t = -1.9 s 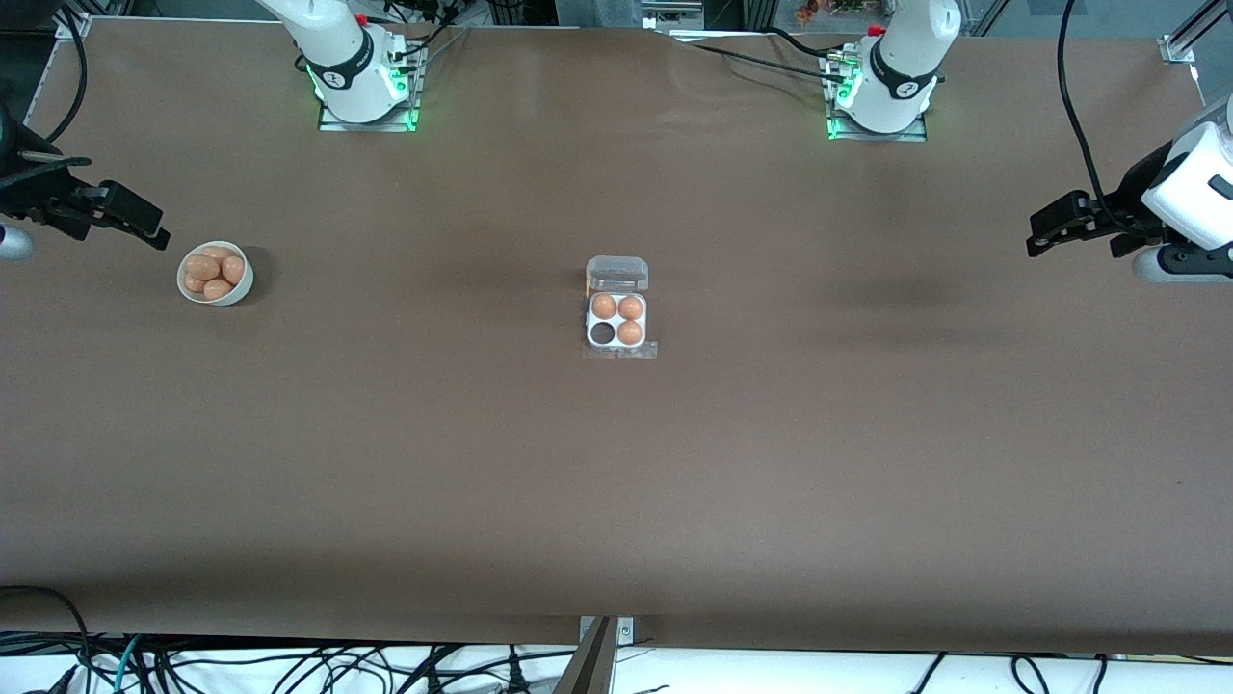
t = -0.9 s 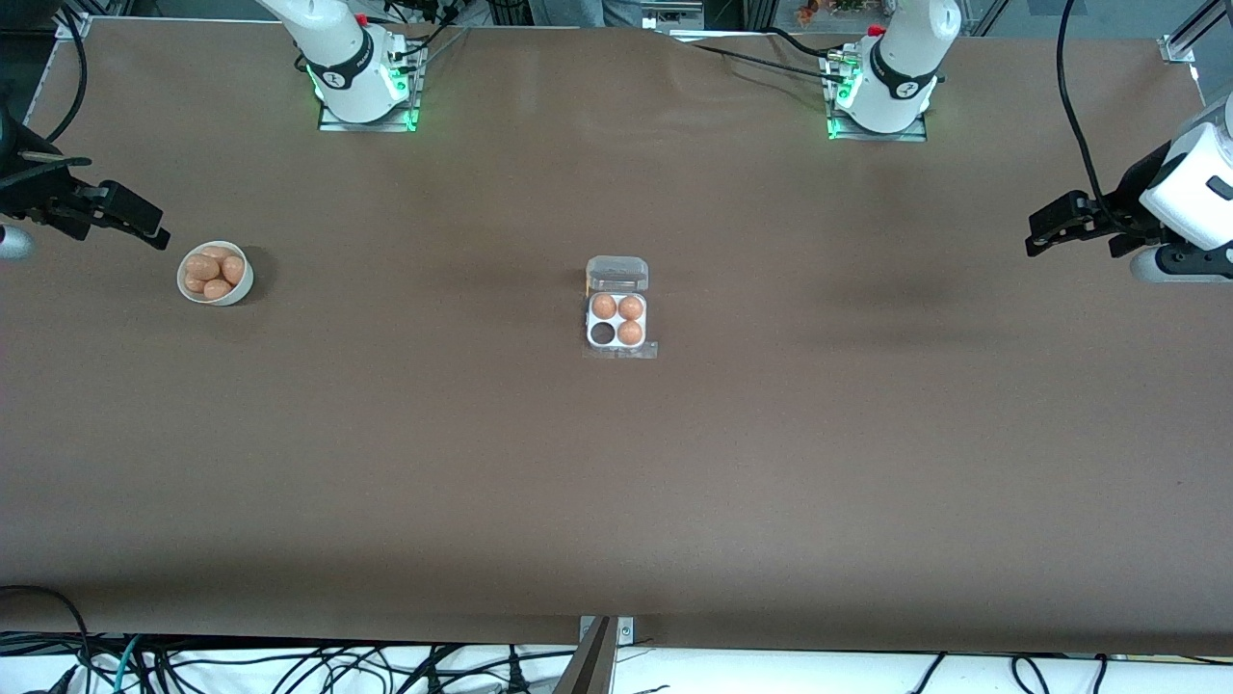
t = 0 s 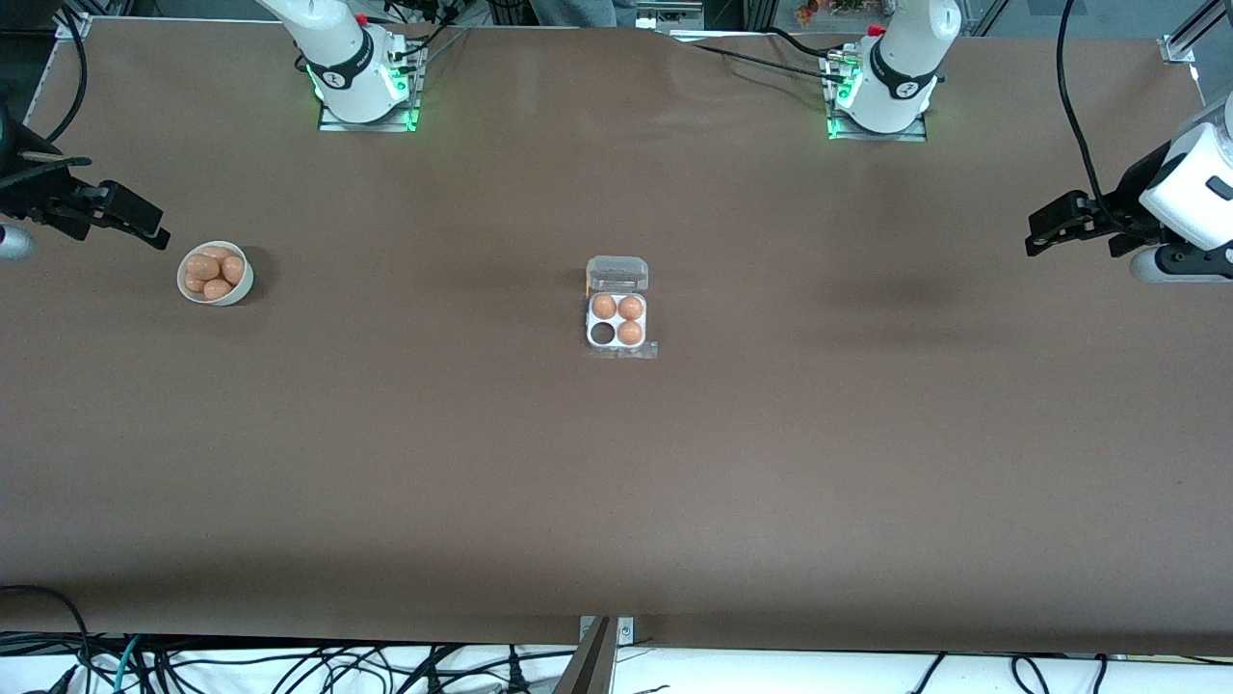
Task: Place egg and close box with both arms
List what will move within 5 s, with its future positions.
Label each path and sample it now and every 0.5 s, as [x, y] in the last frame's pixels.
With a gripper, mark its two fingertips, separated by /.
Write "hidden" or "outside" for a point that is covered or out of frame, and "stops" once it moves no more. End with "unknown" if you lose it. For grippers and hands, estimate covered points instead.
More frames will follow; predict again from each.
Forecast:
robot's right gripper: [88, 234]/[162, 243] [88, 234]/[162, 243] [96, 240]/[168, 249] [115, 268]/[177, 274] [139, 274]/[195, 275] [150, 271]/[202, 268] [163, 268]/[213, 264] [176, 267]/[215, 263] [185, 266]/[212, 264] [186, 265]/[211, 263] [169, 272]/[196, 269]

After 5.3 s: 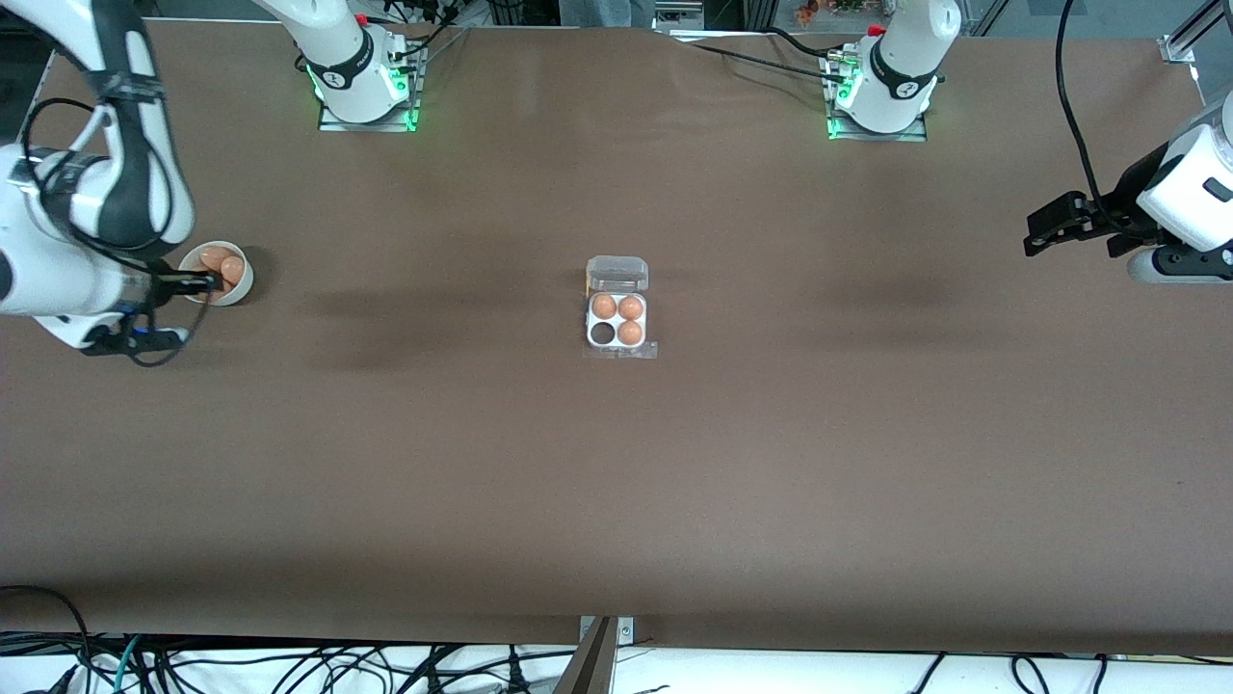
brown egg: [198, 291] [358, 314] hidden [576, 328] [609, 328] stops
robot's left gripper: [1030, 248]/[1108, 248] [1030, 248]/[1108, 248] [1030, 248]/[1108, 248] [1030, 248]/[1108, 248] [1030, 248]/[1108, 248] [1030, 247]/[1107, 247] [1029, 247]/[1107, 247] [1029, 247]/[1107, 247] [1017, 247]/[1095, 248] [924, 243]/[993, 241] [812, 228]/[848, 224]
robot's right gripper: [190, 287]/[219, 285] [345, 306]/[373, 308] [473, 310]/[500, 315] [558, 316]/[584, 322] [598, 312]/[624, 317] [596, 313]/[621, 319] [589, 318]/[614, 324] [580, 315]/[622, 325] [552, 337]/[603, 352] [454, 353]/[510, 367] [341, 366]/[400, 378]

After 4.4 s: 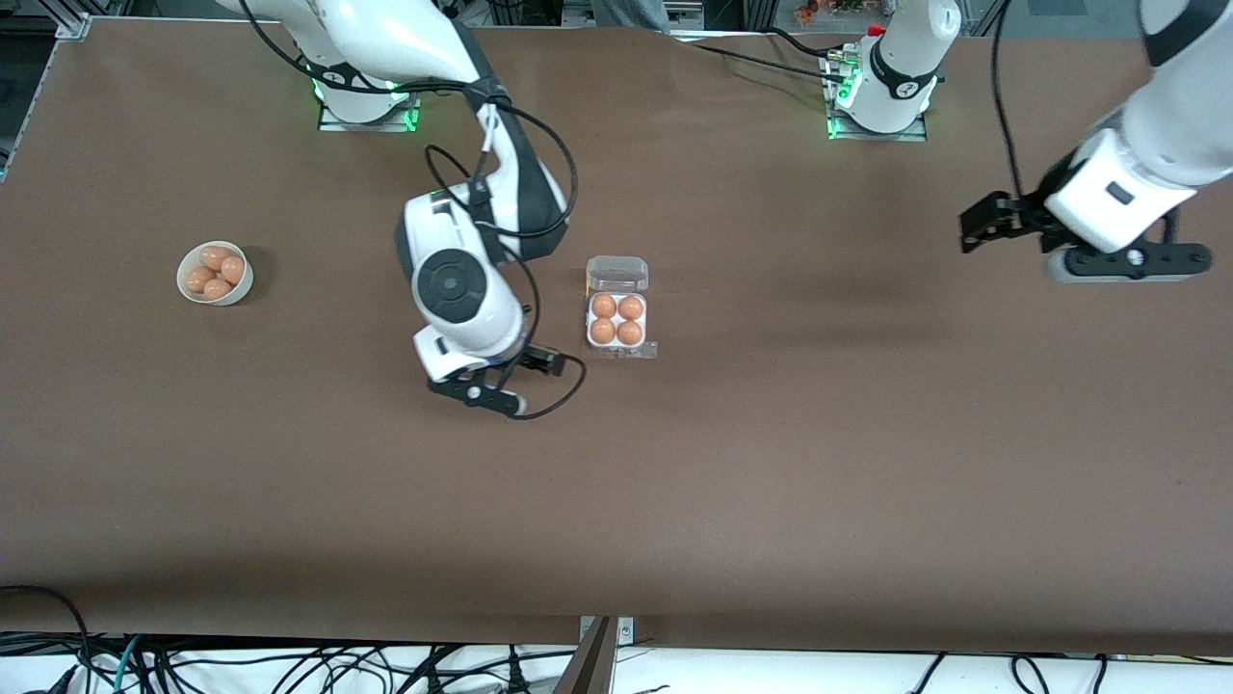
robot's left gripper: [967, 245]/[1041, 244] [838, 233]/[879, 230] [754, 204]/[776, 200] [676, 179]/[681, 178] [632, 182]/[633, 182] [620, 213]/[622, 213] [622, 245]/[625, 244] [623, 265]/[628, 265] [629, 307]/[642, 304] [761, 360]/[814, 346] [892, 362]/[963, 340]
robot's right gripper: [491, 352]/[544, 368] [372, 360]/[431, 372] [274, 363]/[331, 373] [140, 307]/[212, 314] [69, 237]/[148, 247] [84, 239]/[157, 250] stops

